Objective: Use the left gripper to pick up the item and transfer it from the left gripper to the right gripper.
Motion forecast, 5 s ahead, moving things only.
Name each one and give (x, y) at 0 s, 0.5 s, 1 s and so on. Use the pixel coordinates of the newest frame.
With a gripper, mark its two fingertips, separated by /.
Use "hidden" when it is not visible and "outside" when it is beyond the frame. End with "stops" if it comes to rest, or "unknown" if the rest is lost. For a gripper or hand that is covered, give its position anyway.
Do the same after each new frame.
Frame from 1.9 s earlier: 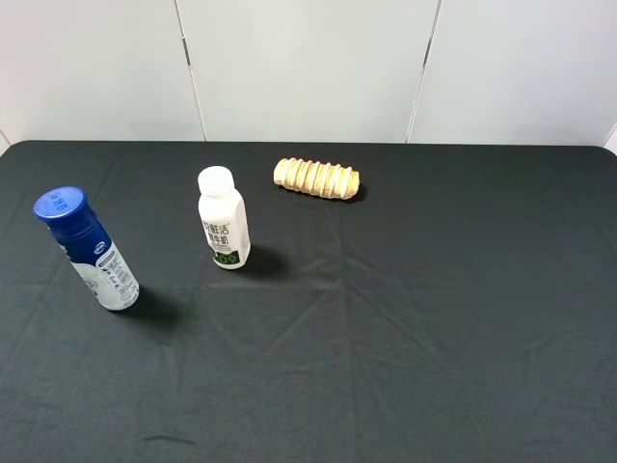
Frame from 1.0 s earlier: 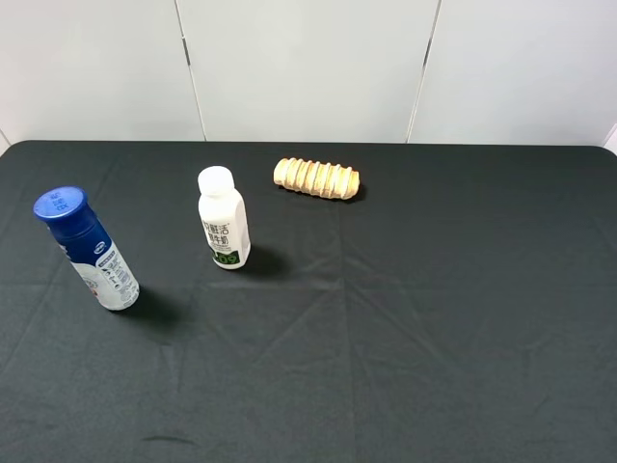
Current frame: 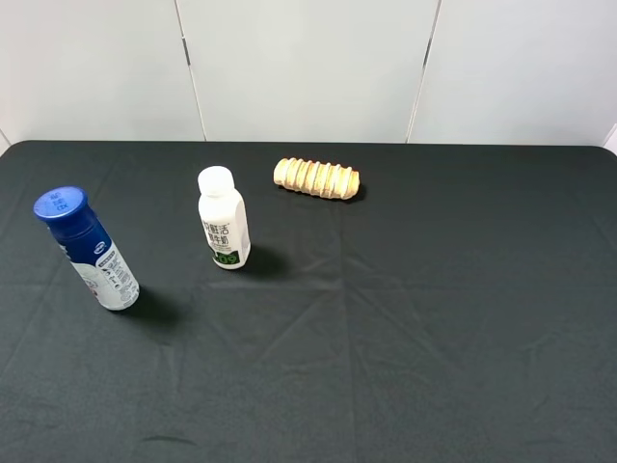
left gripper: outside outside outside outside (70, 235)/(0, 227) (77, 235)/(1, 227) (86, 235)/(2, 228) (93, 242)/(7, 225) (103, 244)/(16, 217) (111, 244)/(26, 219) (116, 251)/(33, 229)

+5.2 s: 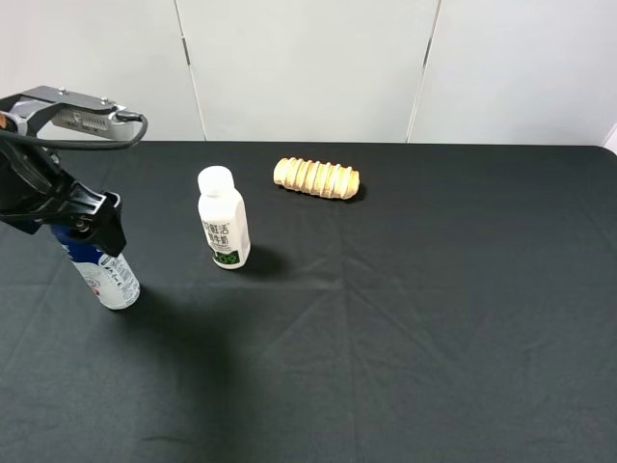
blue and white bottle: (91, 249) (91, 249) (95, 246) (85, 228) (91, 204) (144, 187) (238, 156) (328, 158) (357, 167) (362, 167) (367, 172)
left gripper: (118, 253)/(35, 231) (121, 245)/(41, 226) (110, 238)/(58, 229) (92, 212)/(53, 210) (94, 177)/(49, 183) (138, 148)/(91, 165) (218, 105)/(180, 139) (302, 104)/(269, 146) (330, 112)/(297, 156) (334, 111)/(302, 157) (337, 115)/(305, 162)
right gripper: outside outside outside outside outside outside outside (571, 220)/(615, 153) (454, 218)/(514, 136) (373, 226)/(424, 136) (346, 231)/(395, 145)

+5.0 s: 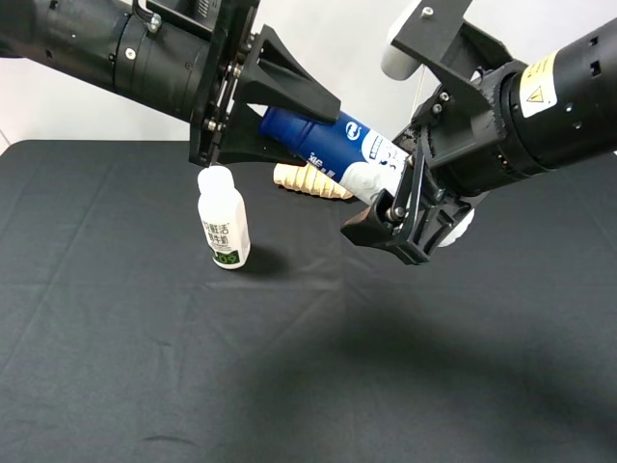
blue and white bottle: (367, 172) (367, 170) (371, 168) (374, 168) (374, 169) (375, 170) (373, 167) (371, 165) (381, 171) (419, 199) (447, 224)
left gripper: (337, 115)/(305, 162) (338, 113)/(305, 160) (351, 87)/(304, 168) outside outside outside outside outside outside outside outside
right gripper: (345, 232)/(395, 144) (353, 216)/(392, 154) (359, 213)/(393, 160) (362, 216)/(396, 163) (363, 217)/(396, 164) (363, 219)/(397, 166) (361, 215)/(395, 162) (359, 214)/(393, 160) (367, 218)/(401, 166) (399, 237)/(433, 196) (423, 254)/(457, 221)

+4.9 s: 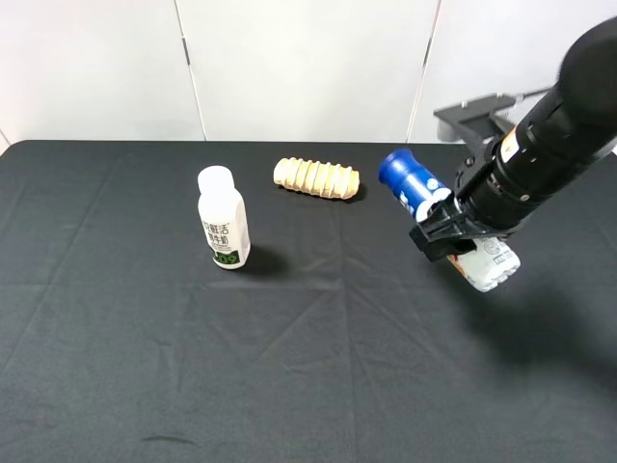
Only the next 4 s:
blue and white bottle: (448, 220) (442, 236) (436, 251) (434, 258) stops
right gripper: (424, 252)/(458, 218) (419, 261)/(454, 231) (414, 271)/(451, 245) (419, 267)/(464, 240) (430, 255)/(488, 223) (501, 253)/(558, 232) (588, 314)/(607, 288) outside outside

